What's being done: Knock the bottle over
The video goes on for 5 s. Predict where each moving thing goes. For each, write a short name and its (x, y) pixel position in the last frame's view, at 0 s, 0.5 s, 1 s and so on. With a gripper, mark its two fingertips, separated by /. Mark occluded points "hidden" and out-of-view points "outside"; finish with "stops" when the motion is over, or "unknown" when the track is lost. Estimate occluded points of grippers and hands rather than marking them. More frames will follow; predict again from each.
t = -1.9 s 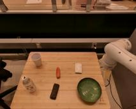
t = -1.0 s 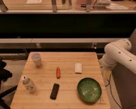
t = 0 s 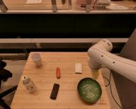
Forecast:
robot's right gripper: (91, 77)/(85, 62) (85, 77)/(79, 63) (77, 77)/(69, 64) (73, 78)/(64, 65) (67, 78)/(57, 67) (63, 79)/(52, 68) (60, 79)/(48, 69) (57, 79)/(45, 69) (55, 79)/(42, 70) (52, 79)/(38, 71) (50, 78)/(39, 71)

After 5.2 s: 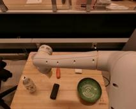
clear plastic bottle with white cap: (29, 85) (29, 85) (29, 85) (29, 85) (29, 85) (28, 85) (27, 85) stops
robot's right gripper: (48, 77)/(40, 72) (44, 74)/(42, 74) (41, 75)/(39, 75) (37, 78)/(36, 78) (34, 80)/(32, 80) (31, 81)/(30, 81) (29, 82)/(28, 81) (28, 82)/(27, 81) stops

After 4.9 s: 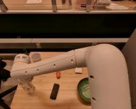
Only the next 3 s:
clear plastic bottle with white cap: (26, 86) (26, 86) (26, 86) (26, 87) (25, 87) (23, 86) (9, 87)
robot's right gripper: (27, 82)/(26, 82) (27, 83)/(26, 82) (26, 83)/(25, 83) (26, 83)/(24, 83) (24, 84)/(23, 83) (23, 84)/(22, 84) (22, 84)/(21, 84)

